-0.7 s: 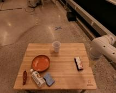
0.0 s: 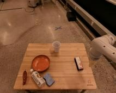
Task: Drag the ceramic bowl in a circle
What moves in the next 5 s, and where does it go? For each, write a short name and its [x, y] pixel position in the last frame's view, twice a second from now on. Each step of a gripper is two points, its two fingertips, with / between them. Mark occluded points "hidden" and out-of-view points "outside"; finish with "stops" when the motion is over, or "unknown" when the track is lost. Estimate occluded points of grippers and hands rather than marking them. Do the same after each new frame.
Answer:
orange ceramic bowl: [41, 63] [41, 63] [41, 63] [41, 63] [41, 63] [41, 63] [41, 63] [41, 63] [43, 61] [50, 56] [59, 57]
clear plastic cup: [57, 47] [57, 47] [57, 47] [57, 47] [57, 47] hidden hidden [57, 47] [57, 47] hidden [59, 44]
robot's right gripper: [89, 65]/[86, 55] [89, 65]/[86, 55] [89, 65]/[86, 55] [82, 65]/[77, 55] [67, 66]/[60, 58] [57, 67]/[50, 60] [52, 69]/[45, 62] [49, 70]/[42, 65] [48, 66]/[46, 65] [55, 59]/[55, 59] [66, 60]/[65, 59]

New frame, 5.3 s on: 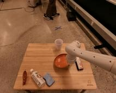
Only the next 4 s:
orange ceramic bowl: [62, 61] [57, 68] [47, 69] [40, 64] [45, 57] [56, 54] [61, 57] [57, 62] [53, 66]
white labeled bottle: [38, 78] [38, 78] [33, 81] stops
blue sponge: [49, 79] [49, 79] [47, 81] stops
robot's right gripper: [68, 65]/[68, 65] [64, 72]/[63, 72] [54, 73]/[53, 72] [47, 67]/[47, 66] [51, 59]/[50, 58] [62, 56]/[62, 56] [71, 61]/[70, 61] [67, 69]/[66, 68] [61, 72]/[57, 69]

